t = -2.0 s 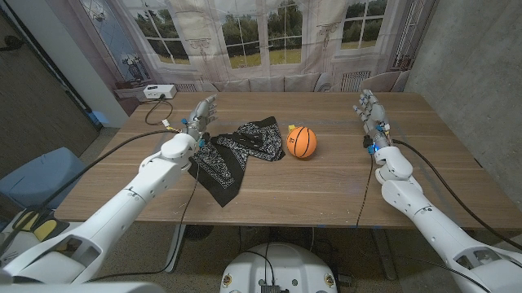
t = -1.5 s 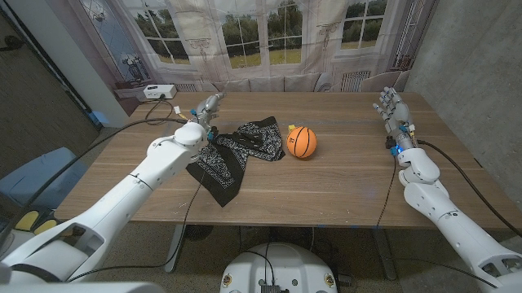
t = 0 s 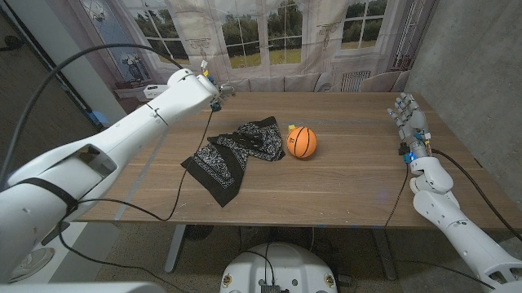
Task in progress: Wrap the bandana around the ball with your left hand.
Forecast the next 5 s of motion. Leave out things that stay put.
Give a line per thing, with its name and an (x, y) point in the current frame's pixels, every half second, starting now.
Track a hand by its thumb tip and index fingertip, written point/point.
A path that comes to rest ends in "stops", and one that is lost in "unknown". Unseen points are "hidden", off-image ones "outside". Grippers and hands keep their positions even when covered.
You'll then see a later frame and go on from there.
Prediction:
left robot hand: (228, 98)/(233, 90) (233, 102)/(232, 96) (238, 106)/(231, 103) (241, 110)/(233, 108) (244, 113)/(237, 110) (246, 117)/(241, 112) (248, 121)/(244, 114) (251, 125)/(246, 117) (252, 128)/(247, 120) (246, 127)/(244, 122) (232, 121)/(234, 116)

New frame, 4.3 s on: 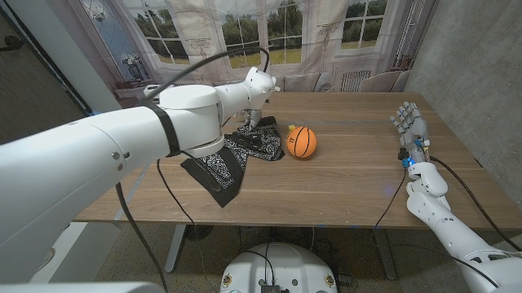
black paisley bandana: (232, 156) (226, 156) (220, 146) (248, 115) (269, 89) (279, 69) (267, 65) (273, 57) (279, 49) (282, 49) (290, 50)
left robot hand: (251, 129)/(248, 123) (237, 124)/(238, 120) (228, 114)/(229, 109) (249, 79)/(247, 73) (261, 45)/(259, 39) (267, 16)/(265, 11) (263, 2)/(260, 0) outside outside outside outside
right robot hand: (391, 117)/(405, 103) (391, 116)/(405, 101) (392, 114)/(406, 99) (394, 112)/(408, 98) (394, 113)/(409, 98) (394, 114)/(409, 99) (393, 116)/(406, 100) (384, 119)/(391, 104) (375, 123)/(375, 108) (365, 124)/(359, 110) (354, 121)/(343, 109)

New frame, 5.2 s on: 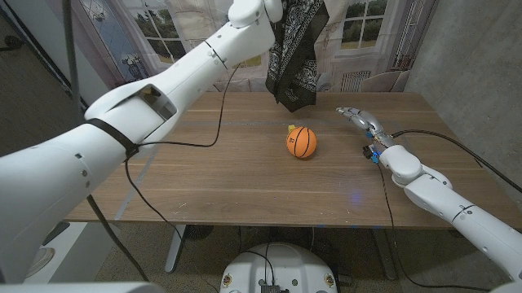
black paisley bandana: (295, 50) (298, 50) (305, 49) (313, 48) (322, 47) (327, 48) (327, 49) stops
right robot hand: (349, 120)/(337, 109) (344, 117)/(328, 104) (334, 117)/(319, 104) (323, 118)/(309, 106) (314, 119)/(302, 108) (311, 121)/(303, 111) (312, 120)/(305, 111) (312, 118)/(306, 108) (311, 116)/(305, 107) (307, 117)/(302, 110) (305, 116)/(302, 110)

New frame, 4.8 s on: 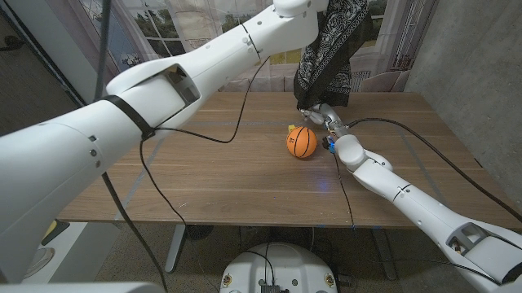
black paisley bandana: (329, 51) (324, 54) (315, 58) (307, 64) (308, 72) (316, 76) (323, 81) (327, 90) (330, 101) (330, 115) (326, 133)
left robot hand: outside outside outside outside outside outside (264, 32)/(263, 27) (262, 47)/(261, 42) (260, 63)/(260, 59) (261, 79)/(262, 74) (265, 100)/(268, 96)
right robot hand: (306, 117)/(301, 111) (305, 115)/(304, 109) (315, 111)/(315, 105) (347, 103)/(347, 98) (384, 94)/(385, 89) (413, 84)/(415, 79) (442, 74)/(445, 69) (451, 78)/(453, 73) (449, 88)/(451, 83) (435, 103)/(436, 98) (416, 120)/(417, 114)

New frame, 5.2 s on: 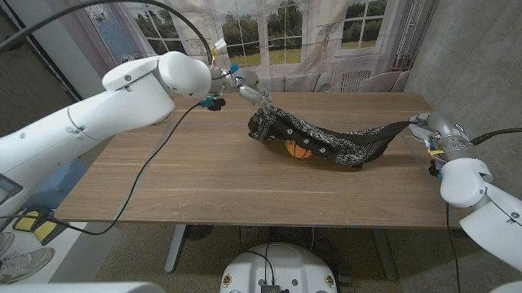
black paisley bandana: (325, 139) (325, 148) (310, 156) stops
left robot hand: (268, 110)/(271, 105) (271, 126)/(275, 121) (278, 130)/(279, 121) (284, 124)/(284, 109) (287, 120)/(281, 98) (295, 122)/(287, 100) (301, 128)/(293, 106) (309, 134)/(302, 112) (313, 142)/(309, 121) (310, 151)/(308, 129) (303, 151)/(307, 130)
right robot hand: (409, 126)/(410, 120) (402, 136)/(401, 131) (390, 140)/(397, 133) (387, 132)/(399, 125) (399, 119)/(407, 116) (423, 108)/(434, 105) (429, 103)/(439, 100) (429, 102)/(439, 98) stops

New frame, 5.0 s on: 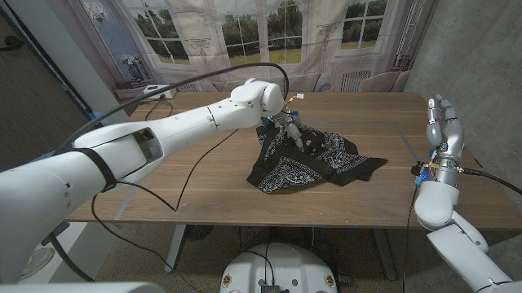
black paisley bandana: (309, 158) (308, 156) (308, 156) (308, 158) (303, 150) (298, 142) (292, 130) (278, 109) (266, 87) (259, 72) (285, 75)
left robot hand: (303, 151)/(307, 130) (295, 147)/(306, 129) (296, 149)/(308, 131) (295, 151)/(308, 133) (293, 142)/(303, 122) (291, 133)/(299, 111) (287, 123)/(293, 97) (271, 102)/(274, 71) (257, 78)/(258, 44) (247, 62)/(243, 25) (272, 60)/(270, 20)

